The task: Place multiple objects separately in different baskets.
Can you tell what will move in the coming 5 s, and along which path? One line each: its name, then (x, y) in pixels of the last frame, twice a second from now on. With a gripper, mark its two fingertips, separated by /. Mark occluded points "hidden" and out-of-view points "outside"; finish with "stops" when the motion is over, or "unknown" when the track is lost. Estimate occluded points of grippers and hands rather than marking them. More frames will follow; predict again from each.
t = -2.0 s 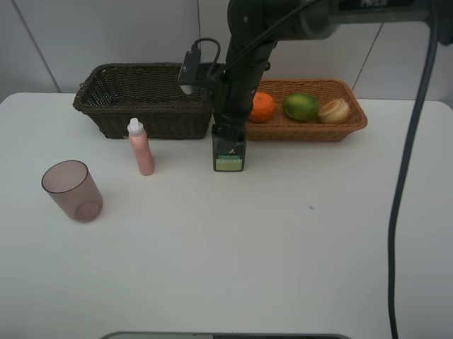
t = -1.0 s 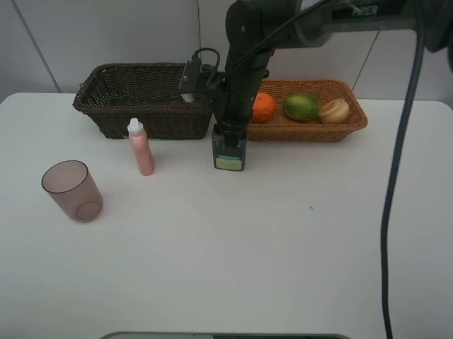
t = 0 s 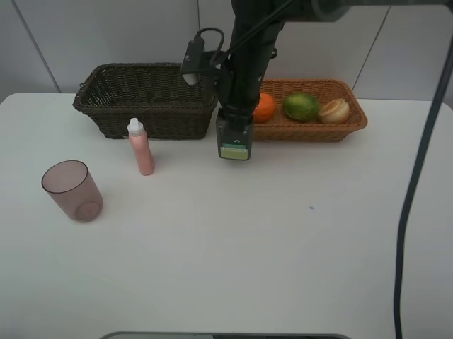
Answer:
dark bottle with green label: (235, 133) (234, 113) (221, 81) (200, 49) (185, 53) (182, 76) (186, 90) (188, 97) stops
right gripper: (234, 134)/(237, 124) (234, 112)/(239, 103) (215, 78)/(227, 76) (192, 45)/(206, 44) (177, 50)/(186, 53) (172, 72)/(182, 78) (166, 81)/(184, 89) (157, 76)/(182, 79) (176, 74)/(207, 73) (195, 73)/(232, 66) (282, 87)/(333, 77)

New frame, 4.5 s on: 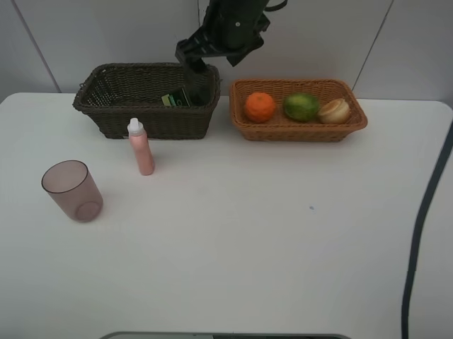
right gripper: (196, 73)/(233, 66) (285, 87)/(337, 77) (424, 109)/(452, 106) outside outside outside outside outside outside outside outside

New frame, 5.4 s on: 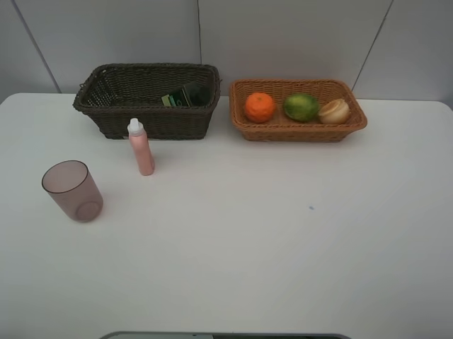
left gripper: outside outside outside outside outside (42, 170)/(0, 168) (47, 169)/(0, 166) (60, 174)/(6, 169) (70, 187)/(18, 183) (75, 195)/(32, 194) (72, 197)/(51, 198)

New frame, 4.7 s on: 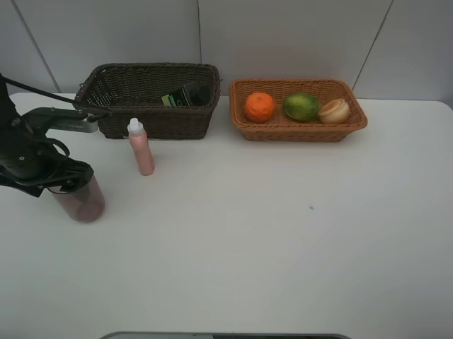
translucent pink cup: (75, 192) (71, 191) (70, 190) (65, 181) (45, 138) (58, 73) (93, 59) (123, 76) (132, 91) (134, 94) (140, 102)
left gripper: (76, 197)/(38, 197) (69, 197)/(58, 198) (68, 197)/(59, 198) (64, 188)/(54, 190) (42, 144)/(30, 145) (53, 80)/(43, 81) (89, 65)/(80, 66) (121, 79)/(114, 81) (130, 91)/(121, 93) (137, 90)/(113, 91) (142, 77)/(101, 77)

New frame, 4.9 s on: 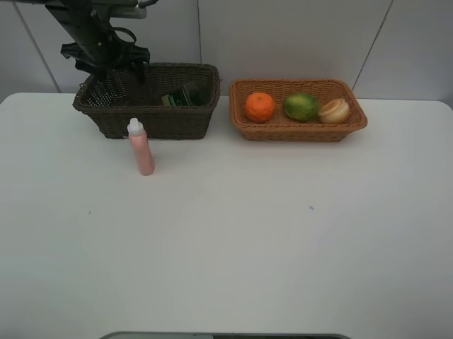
left gripper: (142, 83)/(103, 81) (140, 49)/(94, 53) (141, 85)/(95, 89) (148, 120)/(101, 124) (155, 138)/(110, 142) (160, 147)/(117, 150) (157, 147)/(124, 149) (154, 146)/(131, 148) (153, 146)/(132, 148) (153, 146)/(132, 148) (148, 143)/(126, 144)

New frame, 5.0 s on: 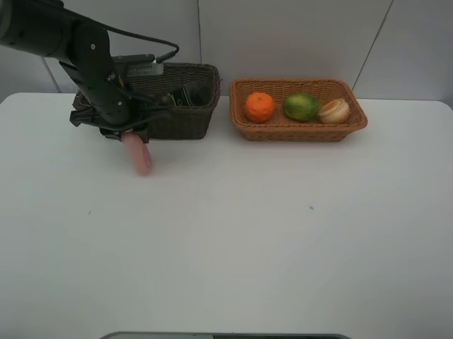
pink bottle with white cap: (135, 146) (119, 111) (113, 94) (109, 81) (105, 69) (112, 80) (116, 83) (129, 87) stops
left gripper: (147, 143)/(125, 144) (134, 106)/(107, 108) (127, 89)/(101, 91) (122, 77)/(98, 79) (117, 65)/(95, 67) (123, 75)/(102, 77) (127, 77)/(103, 79) (132, 73)/(94, 75) (122, 57)/(80, 57) (78, 49)/(23, 47) outside

